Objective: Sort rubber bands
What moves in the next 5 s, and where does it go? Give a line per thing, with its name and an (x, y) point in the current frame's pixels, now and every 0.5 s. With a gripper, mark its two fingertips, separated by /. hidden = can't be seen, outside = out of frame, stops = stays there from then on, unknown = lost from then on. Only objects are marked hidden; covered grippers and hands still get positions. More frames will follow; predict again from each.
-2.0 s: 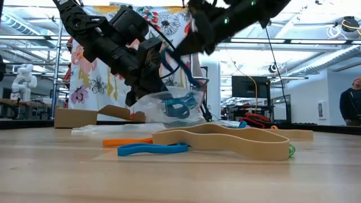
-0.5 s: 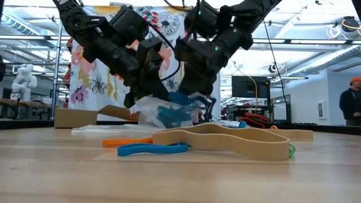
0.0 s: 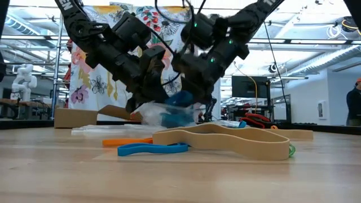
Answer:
clear plastic bag: (166, 116) (162, 118) (158, 121) (157, 122) (157, 122) (159, 124) (160, 123) (162, 118) (163, 117) (162, 119) (161, 121)
blue rubber band: (179, 101) (177, 103) (174, 105) (173, 105) (173, 106) (175, 109) (175, 108) (174, 104) (171, 104) (166, 108) (162, 111)
robot's left gripper: (173, 107)/(173, 107) (172, 111)/(172, 111) (168, 123)/(168, 123) (163, 129)/(163, 129) (163, 128)/(163, 128) (163, 128)/(163, 128) (172, 117)/(172, 117) (176, 102)/(176, 102) (169, 112)/(169, 112) (161, 129)/(161, 129) (161, 129)/(161, 129)
robot's right gripper: (173, 114)/(173, 114) (166, 115)/(166, 115) (166, 104)/(168, 106) (187, 103)/(188, 104) (188, 102)/(189, 102) (171, 104)/(171, 104) (171, 129)/(171, 129) (170, 131)/(170, 131) (169, 122)/(169, 122) (167, 115)/(167, 115) (176, 101)/(176, 101)

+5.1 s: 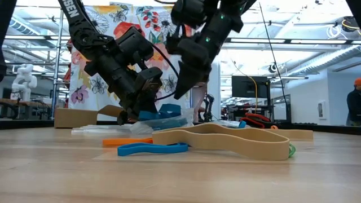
clear plastic bag: (161, 122) (161, 122) (160, 123) (160, 123) (167, 121) (174, 98) (164, 87) (162, 87) (161, 91) (159, 99) (154, 103)
blue rubber band: (161, 112) (159, 112) (156, 112) (156, 112) (165, 114) (165, 78) (162, 67) (161, 77) (161, 92) (162, 109) (158, 115)
robot's left gripper: (161, 128)/(161, 128) (161, 128)/(161, 128) (161, 128)/(161, 128) (161, 127)/(161, 127) (167, 119)/(167, 119) (172, 84)/(172, 84) (166, 65)/(166, 65) (163, 76)/(163, 76) (160, 79)/(160, 79) (160, 79)/(160, 79) (150, 91)/(150, 91)
robot's right gripper: (175, 97)/(175, 97) (170, 95)/(170, 95) (169, 111)/(168, 110) (170, 122)/(169, 120) (183, 128)/(183, 128) (183, 77)/(183, 77) (178, 57)/(178, 57) (176, 60)/(176, 60) (174, 62)/(174, 62) (172, 65)/(172, 67) (181, 70)/(180, 74)

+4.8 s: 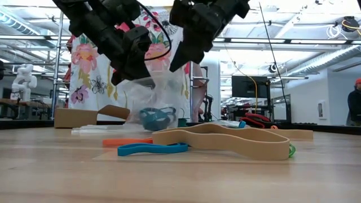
blue rubber band: (159, 115) (157, 116) (157, 116) (157, 116) (158, 116) (159, 115) (159, 115) (160, 114) (162, 114) (164, 113) (167, 110)
blue rubber band: (240, 126) (240, 126) (240, 126) (240, 126) (240, 126) (217, 90) (195, 54) (175, 31) (165, 59) (160, 69) (163, 53)
wide tan rubber band: (222, 141) (222, 141) (222, 141) (222, 141) (222, 141) (225, 142) (228, 143) stops
robot's left gripper: (153, 87)/(153, 87) (147, 93)/(147, 93) (149, 92)/(149, 91) (150, 91)/(150, 91) (150, 90)/(150, 90) (151, 90)/(151, 90) (151, 89)/(151, 89) (151, 93)/(151, 93) (156, 98)/(156, 98) (157, 91)/(157, 91) (161, 83)/(161, 83)
robot's right gripper: (172, 68)/(172, 72) (197, 73)/(195, 76) (240, 109)/(237, 112) (228, 113)/(222, 113) (226, 127)/(221, 126) (219, 117)/(219, 117) (198, 41)/(198, 41) (172, 22)/(172, 22) (157, 37)/(157, 37) (169, 59)/(169, 59) (158, 26)/(158, 26)

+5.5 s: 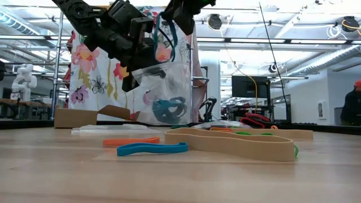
clear plastic bag: (164, 94) (162, 98) (160, 101) (161, 99) (167, 91) (167, 93) (169, 96) (166, 100) (161, 101) stops
blue rubber band: (170, 107) (168, 110) (165, 114) (167, 111) (171, 104) (168, 101) (170, 105) (168, 111) (162, 112) (164, 115) (165, 116)
blue rubber band: (165, 37) (166, 42) (168, 45) (168, 48) (167, 52) (177, 67) (181, 77) (177, 81) (175, 85) (173, 86) (173, 88)
robot's left gripper: (164, 76)/(164, 76) (164, 78)/(164, 78) (160, 85)/(160, 85) (162, 83)/(162, 83) (169, 71)/(169, 71) (171, 67)/(171, 67) (165, 78)/(165, 78) (167, 77)/(167, 77) (165, 78)/(165, 78) (166, 79)/(166, 79) (161, 86)/(161, 86)
robot's right gripper: (164, 17)/(164, 17) (172, 38)/(172, 38) (168, 21)/(168, 21) (168, 32)/(168, 32) (165, 54)/(165, 54) (171, 79)/(171, 79) (180, 75)/(180, 75) (188, 94)/(188, 94) (166, 79)/(166, 79) (167, 79)/(168, 81) (166, 62)/(168, 66)

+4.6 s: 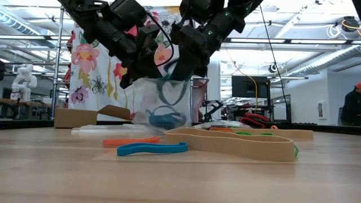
clear plastic bag: (162, 104) (161, 103) (160, 103) (161, 101) (162, 100) (157, 104) stops
blue rubber band: (165, 116) (165, 116) (164, 116) (165, 115) (166, 114) (161, 116) (158, 117) stops
blue rubber band: (172, 86) (173, 88) (174, 90) (174, 91) (174, 91) (169, 97) (165, 98) (162, 98) (162, 98) (164, 98) (166, 96)
thin blue rubber band: hidden hidden hidden hidden hidden hidden hidden hidden hidden (208, 114) (176, 61)
robot's left gripper: (163, 83)/(163, 83) (161, 86)/(161, 86) (164, 82)/(164, 82) (172, 66)/(172, 66) (163, 79)/(163, 79) (160, 82)/(160, 82) (152, 89)/(152, 89) (153, 88)/(153, 88) (154, 88)/(154, 88) (155, 87)/(155, 87) (156, 85)/(156, 85)
robot's right gripper: (170, 80)/(172, 83) (171, 68)/(173, 70) (176, 71)/(176, 73) (175, 71)/(176, 72) (173, 69)/(174, 71) (181, 76)/(182, 77) (214, 85)/(212, 87) (230, 124)/(227, 123) (230, 140)/(226, 138) (212, 109)/(212, 109) (174, 52)/(174, 52)

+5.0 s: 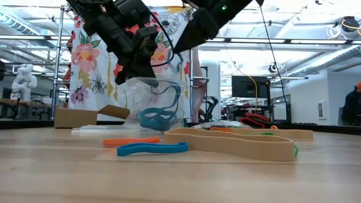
blue rubber band: (166, 96) (166, 97) (166, 98) (168, 100) (173, 102) (170, 103) (167, 105) (165, 106) (163, 106) (160, 108) (158, 107)
thin blue rubber band: (176, 61) (164, 67) (156, 75) (162, 89) (166, 92) (163, 94) (160, 96) (156, 98) (151, 98) (147, 98) (145, 96)
robot's left gripper: (156, 85)/(156, 85) (160, 83)/(160, 83) (159, 85)/(159, 85) (159, 86)/(159, 86) (161, 83)/(161, 83) (159, 86)/(159, 86) (155, 89)/(155, 89) (154, 89)/(154, 89) (152, 90)/(152, 90) (150, 91)/(150, 91) (149, 89)/(149, 89)
robot's right gripper: (174, 52)/(174, 52) (167, 77)/(167, 77) (157, 68)/(157, 68) (169, 100)/(169, 100) (172, 89)/(172, 89) (168, 85)/(169, 85) (171, 54)/(172, 57) (165, 89)/(162, 91) (159, 113)/(155, 117) (156, 119)/(154, 121) (160, 118)/(158, 119)

